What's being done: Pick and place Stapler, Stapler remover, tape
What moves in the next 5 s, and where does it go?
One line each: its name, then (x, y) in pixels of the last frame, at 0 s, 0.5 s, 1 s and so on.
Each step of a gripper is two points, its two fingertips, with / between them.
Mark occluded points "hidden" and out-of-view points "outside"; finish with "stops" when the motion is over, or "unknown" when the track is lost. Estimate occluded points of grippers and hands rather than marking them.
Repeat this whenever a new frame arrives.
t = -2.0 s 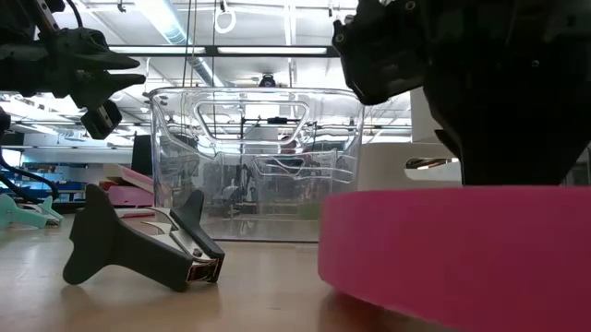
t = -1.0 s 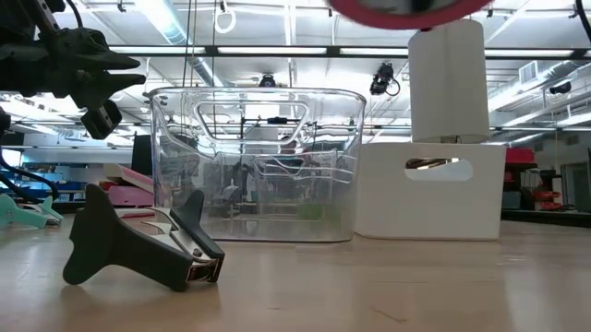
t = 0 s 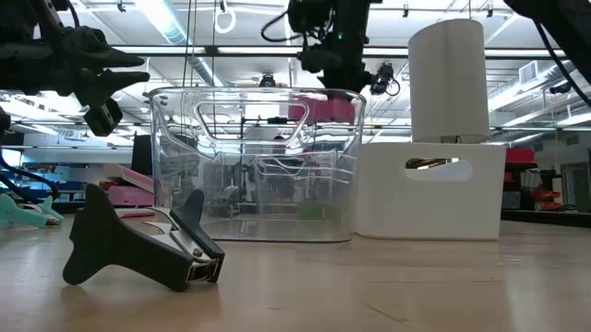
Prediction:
pink tape roll: (322, 111) (328, 149) (326, 154) (324, 184) (324, 184) (324, 184) (325, 183) (325, 181) (326, 180) (324, 170) (324, 180)
robot's right gripper: (333, 121)/(336, 121) (339, 154)/(342, 154) (337, 160)/(340, 160) (335, 160)/(346, 158) (328, 158)/(335, 157) (332, 156)/(339, 154) (328, 165)/(337, 162) (337, 182)/(344, 177) (338, 177)/(341, 176) (342, 169)/(344, 168) (337, 168)/(341, 168)

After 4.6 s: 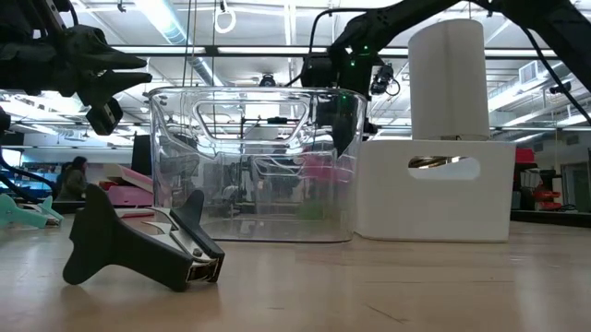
pink tape roll: (324, 168) (324, 183) (323, 196) stops
pink and white stapler: (148, 191) (148, 191) (148, 191) (148, 191) (148, 191) (148, 191) (148, 191) (148, 191) (147, 190) (164, 149) (198, 94)
robot's left gripper: (148, 73)/(144, 61) (148, 73)/(144, 61) (148, 73)/(144, 61) (160, 88)/(161, 79) (157, 83)/(160, 77) (143, 129)/(160, 124) (130, 163)/(160, 160) (131, 182)/(162, 183) (139, 193)/(152, 195) (148, 165)/(158, 164) (209, 59)/(211, 46)
robot's right gripper: (340, 169)/(343, 169) (336, 168)/(341, 168) (331, 167)/(338, 167) (304, 139)/(310, 143) (257, 78)/(260, 89) (258, 35)/(256, 54) (288, 7)/(279, 29) outside/(284, 22) outside/(285, 23) (306, 7)/(296, 30) (322, 47)/(315, 59)

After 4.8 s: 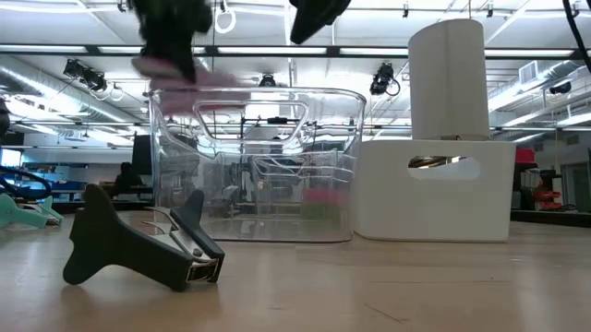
pink and white stapler: (190, 89) (210, 103) (230, 117) (249, 131) (264, 161) (278, 190) (289, 214) stops
robot's left gripper: (192, 88)/(197, 80) (227, 72)/(230, 60) (251, 117)/(262, 105) (248, 131)/(261, 120) (247, 147)/(272, 128) (243, 112)/(258, 97) (203, 119)/(218, 115) (219, 152)/(235, 143) (219, 182)/(235, 176) (224, 186)/(241, 180) (222, 186)/(239, 181)
robot's right gripper: (307, 24)/(298, 42) (330, 51)/(323, 63) (343, 56)/(335, 67) (342, 56)/(334, 67) (341, 55)/(333, 67) (339, 54)/(331, 66) (336, 53)/(328, 65) (332, 51)/(325, 63) (326, 48)/(318, 60) stops

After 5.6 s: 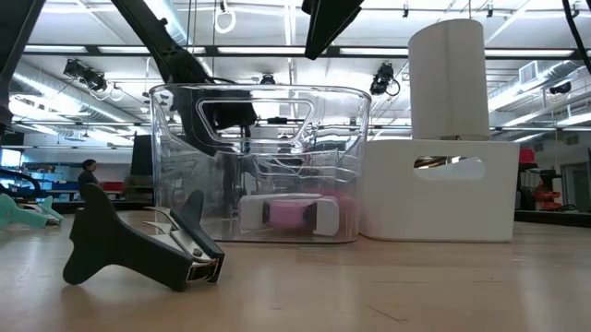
black stapler: (224, 197) (215, 162) (217, 130) (238, 106) (252, 124) (249, 171) (238, 199) stops
robot's left gripper: (216, 213)/(233, 210) (215, 190)/(225, 188) (222, 117)/(229, 109) (244, 68)/(249, 53) (264, 143)/(274, 131) (261, 163)/(283, 140) (260, 163)/(285, 139) (210, 106)/(211, 83) (80, 151)/(57, 151) (55, 184)/(21, 187) (72, 183)/(42, 188)
robot's right gripper: (320, 45)/(313, 57) (319, 44)/(312, 57) (319, 47)/(313, 59) (316, 57)/(311, 67) (320, 58)/(315, 68) (320, 57)/(315, 68) (320, 57)/(314, 67) (320, 57)/(315, 67) (316, 55)/(312, 66) (304, 49)/(300, 61) (302, 48)/(299, 60)

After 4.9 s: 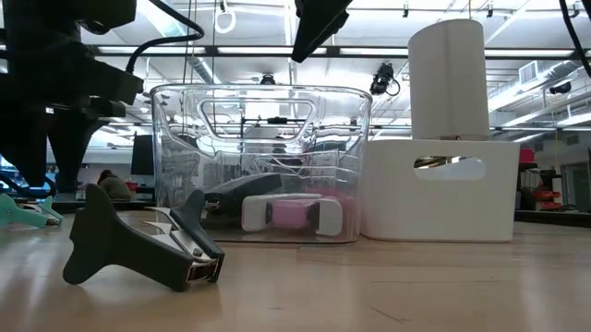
teal staple remover: (26, 212) (26, 212) (32, 212) (50, 208) (77, 197) (54, 216) (50, 219) (50, 219) (56, 220) (44, 227) (44, 227)
robot's left gripper: (72, 183)/(42, 188) (61, 196)/(28, 202) (57, 211)/(40, 216) (57, 200)/(56, 200) (113, 121)/(113, 121) (91, 103)/(83, 98) (79, 156)/(43, 146) (73, 196)/(29, 194) (82, 218)/(47, 223) (68, 216)/(67, 216) (53, 204)/(42, 204)
robot's right gripper: (302, 48)/(299, 60) (300, 47)/(297, 59) (296, 44)/(293, 57) (295, 43)/(292, 56) (292, 48)/(290, 58) (284, 45)/(284, 55) (281, 43)/(281, 54) (282, 41)/(281, 52) (284, 33)/(282, 46) stops

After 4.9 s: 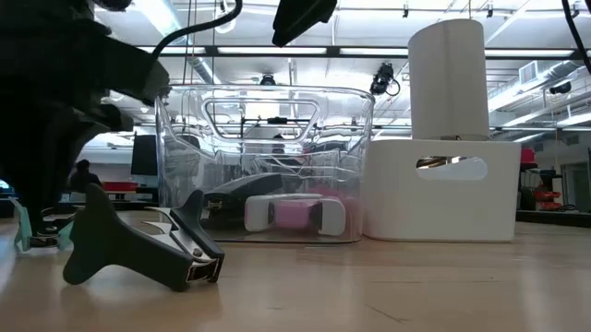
pink and white stapler: (295, 214) (295, 214) (295, 214) (293, 213) (289, 214) (284, 214) stops
teal staple remover: (44, 227) (44, 227) (44, 227) (53, 226) (48, 217) (63, 161) (144, 67) (191, 30) (198, 25) stops
large clear plastic bin: (263, 163) (263, 163) (263, 163) (260, 161) (256, 162) (250, 162) stops
robot's left gripper: (49, 211)/(40, 211) (82, 182)/(64, 179) (86, 194)/(72, 193) (82, 223)/(67, 227) (78, 226)/(77, 226) (62, 175)/(62, 175) (146, 78)/(146, 78) (200, 33)/(200, 33) (201, 25)/(201, 25) stops
robot's right gripper: (280, 30)/(279, 44) (279, 29)/(278, 43) (279, 29)/(278, 43) (279, 29)/(278, 43) (279, 29)/(279, 43) (278, 28)/(278, 42) (266, 43)/(268, 53) (217, 44)/(225, 54) (192, 26)/(200, 42) (188, 20)/(196, 37) (191, 30)/(196, 38)

